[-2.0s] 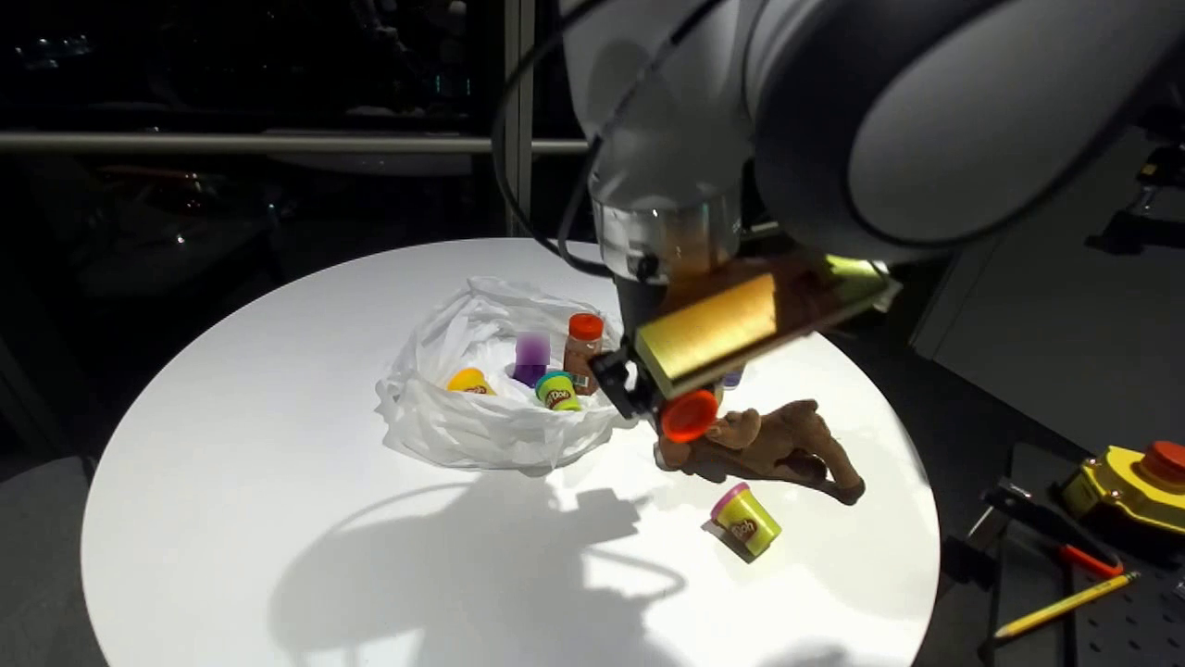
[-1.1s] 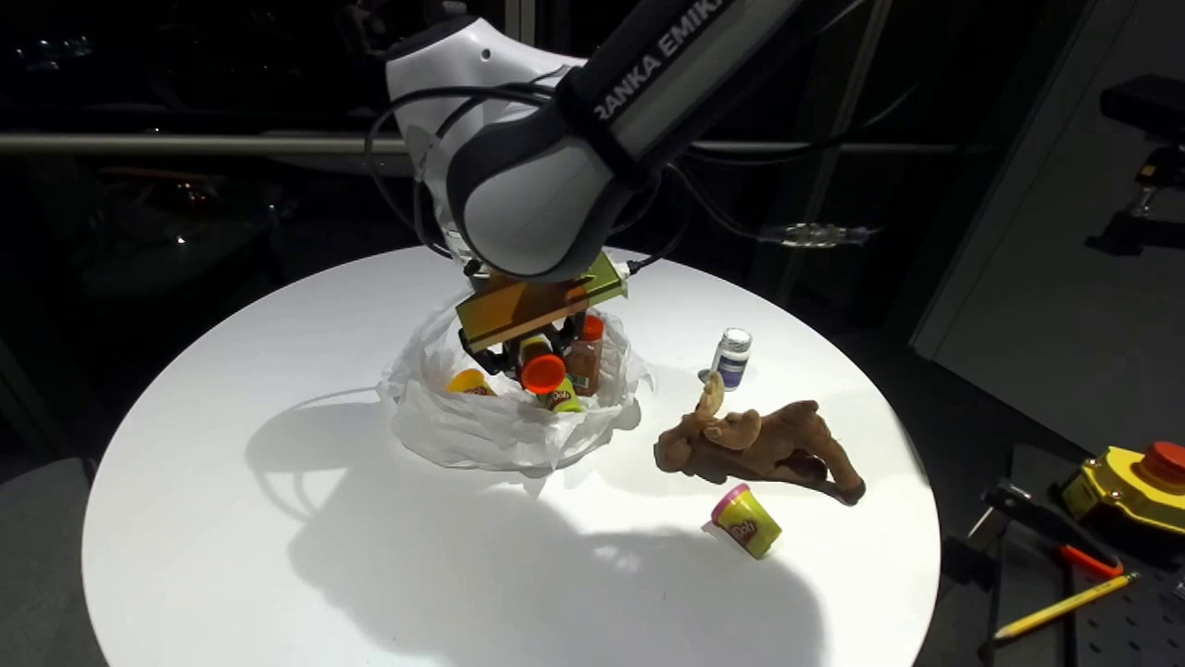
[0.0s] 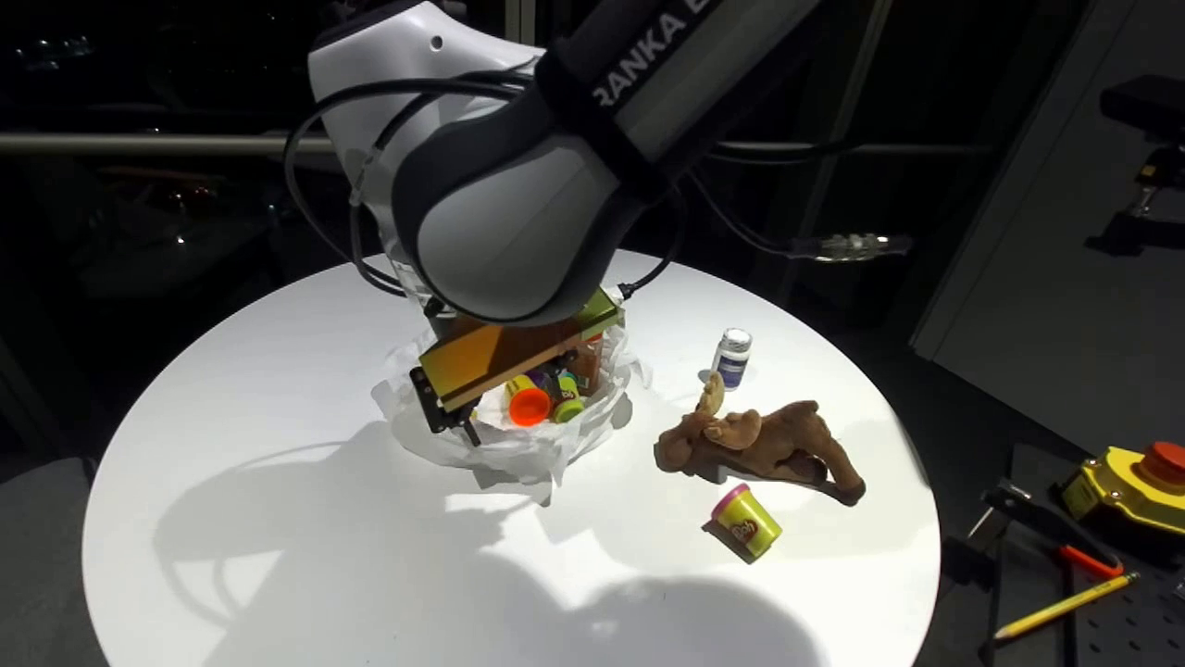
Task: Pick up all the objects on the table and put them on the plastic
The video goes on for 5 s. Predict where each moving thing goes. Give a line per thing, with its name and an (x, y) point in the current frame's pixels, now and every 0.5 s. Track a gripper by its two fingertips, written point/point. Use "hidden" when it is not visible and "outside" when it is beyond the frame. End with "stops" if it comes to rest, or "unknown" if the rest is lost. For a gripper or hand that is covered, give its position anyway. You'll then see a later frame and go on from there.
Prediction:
play-doh tub with pink lid: (746, 521) (746, 521) (746, 521) (746, 521) (746, 521) (747, 521) (749, 521) (751, 507) (682, 355) (583, 325) (529, 340)
gripper: (552, 393)/(479, 434) (612, 411)/(525, 448) (756, 481)/(676, 529) (833, 488)/(767, 539) (805, 474)/(749, 528) (782, 485)/(727, 536) (759, 504)/(728, 533) (755, 499)/(728, 525) (698, 347)/(662, 370) (593, 297)/(558, 313) (548, 344)/(515, 358)

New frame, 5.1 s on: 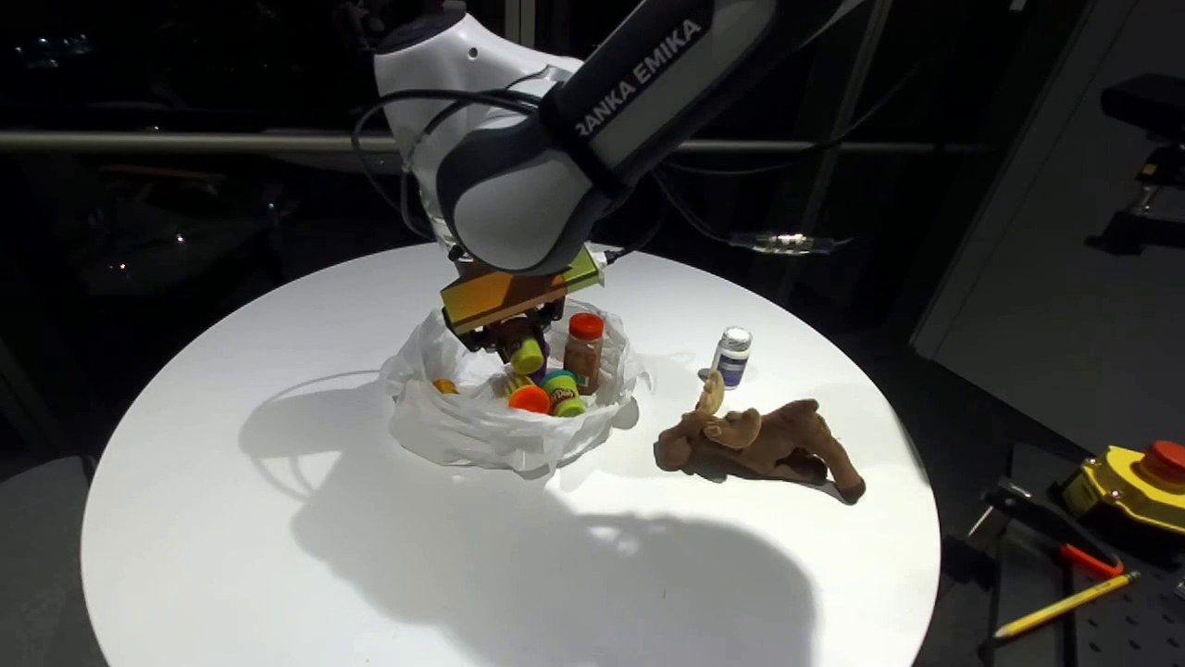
play-doh tub with pink lid: (520, 346) (477, 352) stops
gripper: (540, 344)/(508, 357) (533, 314)/(466, 339) (598, 335)/(530, 371) (700, 364)/(628, 395) (813, 417)/(735, 448) (823, 425)/(744, 456) (831, 403)/(759, 441) (805, 307)/(751, 350) (789, 296)/(748, 333) (783, 310)/(742, 342) (771, 321)/(728, 348)

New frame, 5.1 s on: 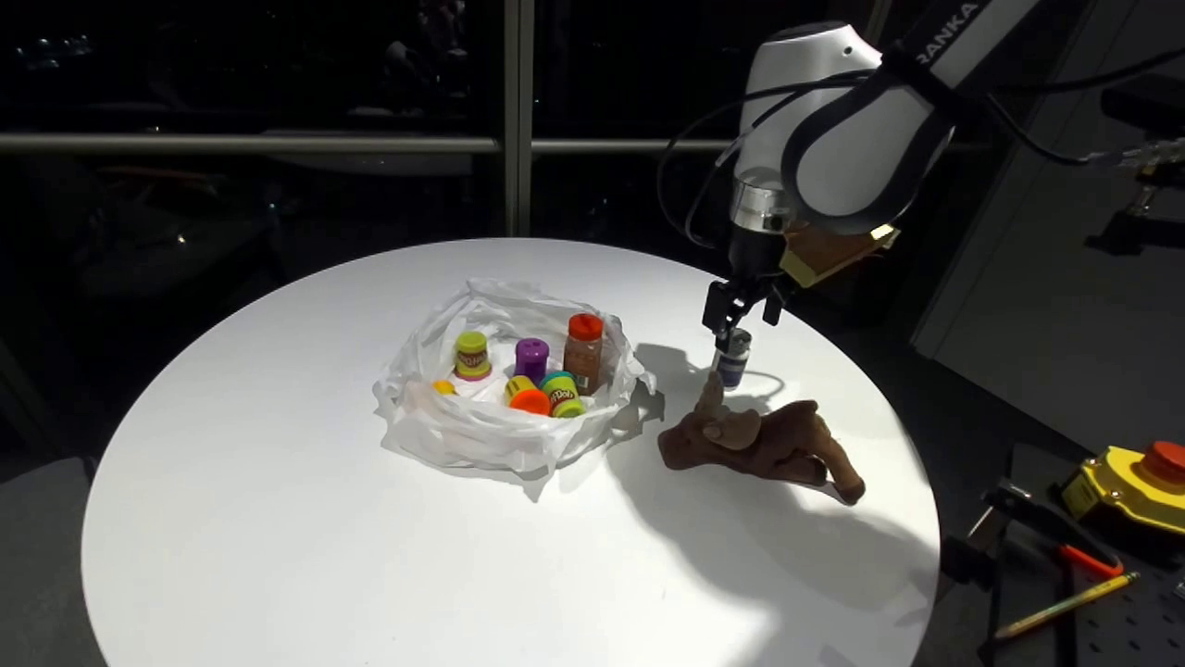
white pill bottle: (731, 358) (732, 357) (735, 355) (730, 349) (684, 302) (638, 255) (595, 252) (554, 273) (513, 293) (515, 314) (517, 332)
gripper: (769, 323)/(726, 349) (766, 326)/(723, 350) (754, 339)/(731, 352) (752, 336)/(732, 348) (751, 260)/(728, 277) (664, 207)/(638, 225) (595, 231)/(570, 246) (520, 250)/(494, 264) (531, 273)/(507, 287) (535, 288)/(512, 302) (543, 305)/(511, 324)

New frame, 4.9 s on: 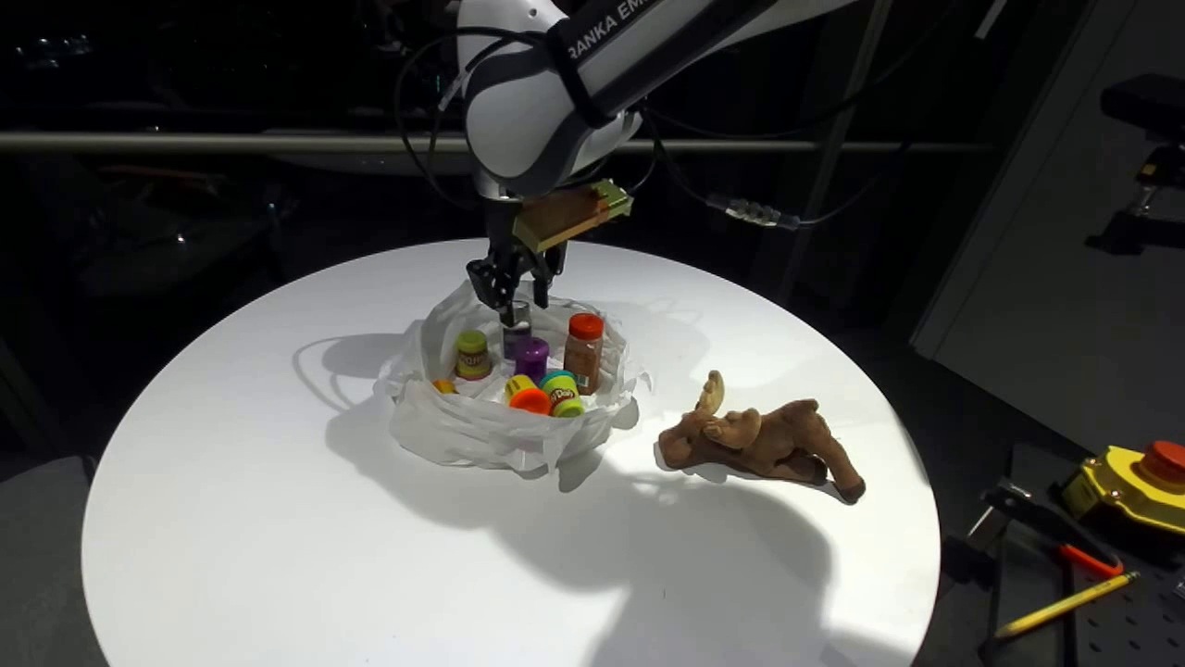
brown plush moose: (761, 441) (761, 441) (761, 441) (761, 441) (761, 441) (761, 441) (761, 441) (760, 441) (751, 406) (732, 320) (712, 233)
gripper: (541, 305)/(512, 322) (546, 275)/(496, 303) (571, 224)/(514, 249) (628, 292)/(573, 329) (755, 346)/(714, 401) (849, 375)/(831, 440) (829, 367)/(812, 424) (811, 413)/(800, 466) (811, 422)/(806, 444) (863, 356)/(859, 364) (826, 209)/(819, 215)

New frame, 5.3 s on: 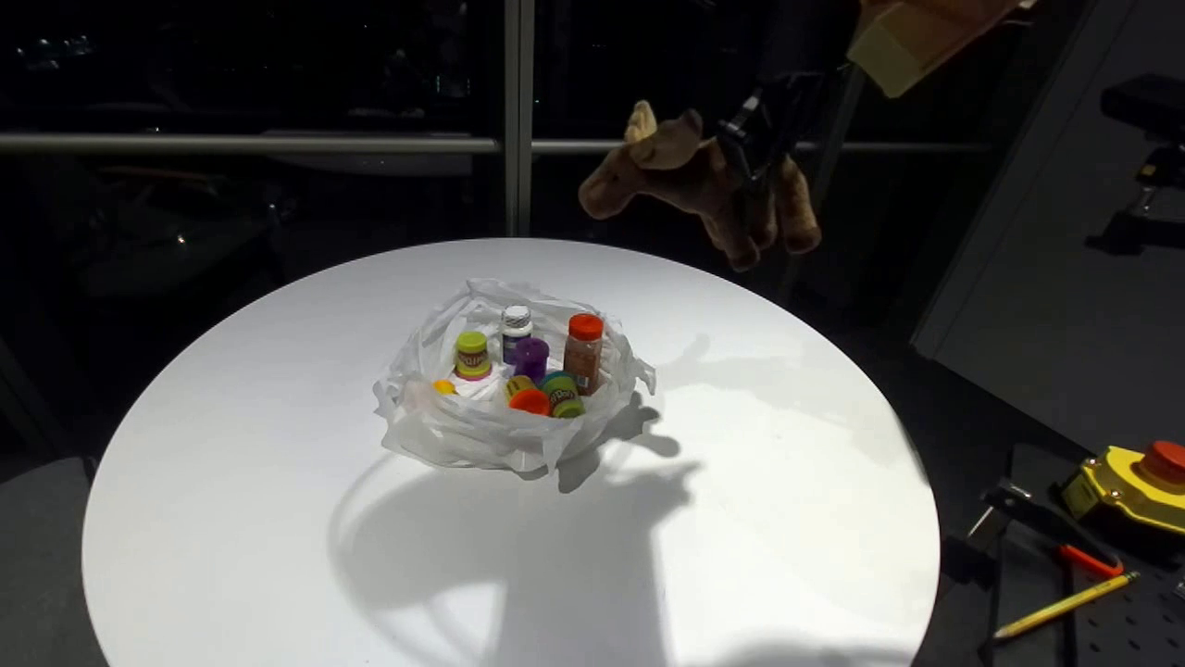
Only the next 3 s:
brown plush moose: (702, 187) (607, 255) (521, 316) (498, 338) (499, 347) stops
gripper: (760, 181)/(752, 187) (629, 283)/(622, 288) (573, 311)/(566, 315) (546, 337)/(536, 341) (576, 310)/(533, 331) (617, 252)/(556, 289) (739, 256)/(677, 312)

